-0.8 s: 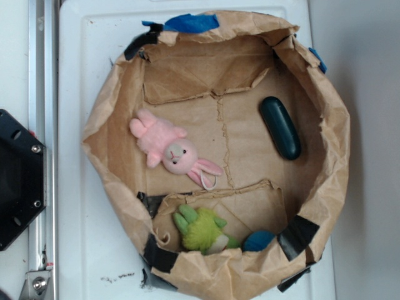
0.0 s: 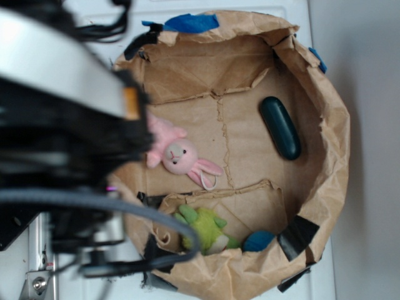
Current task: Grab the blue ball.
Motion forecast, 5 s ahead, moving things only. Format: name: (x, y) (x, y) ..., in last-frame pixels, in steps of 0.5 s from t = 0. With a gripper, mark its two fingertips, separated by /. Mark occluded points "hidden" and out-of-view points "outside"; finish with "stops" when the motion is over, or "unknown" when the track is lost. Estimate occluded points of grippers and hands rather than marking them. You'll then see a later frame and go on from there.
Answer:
blue ball: (259, 246) (259, 246) (259, 246) (259, 246) (259, 246) (259, 246) (259, 246) (259, 246) (260, 248) (262, 253) (264, 257)
robot's right gripper: (109, 109)/(115, 205) (214, 102)/(181, 178) (230, 108)/(187, 176) (220, 108)/(183, 173) (226, 118)/(195, 176) (274, 97)/(251, 152) (242, 142)/(209, 195) (254, 164)/(225, 218) (262, 187)/(234, 237) (271, 205)/(244, 256) (276, 216)/(250, 266)

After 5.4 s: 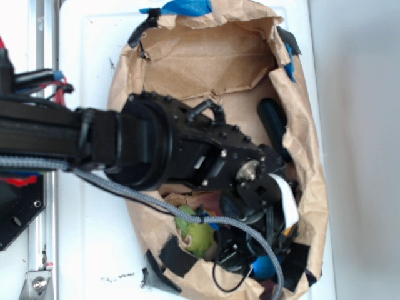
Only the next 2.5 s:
blue ball: (266, 261) (257, 261) (233, 256) (218, 175) (238, 133) hidden
green plush toy: (204, 236) (198, 232) (176, 219) (168, 186) (207, 211) (227, 224)
robot's right gripper: (272, 239)/(246, 282) (259, 252)/(240, 281) (236, 238)/(219, 265) (208, 158)/(198, 190) (243, 111)/(243, 144) (244, 109)/(244, 142)

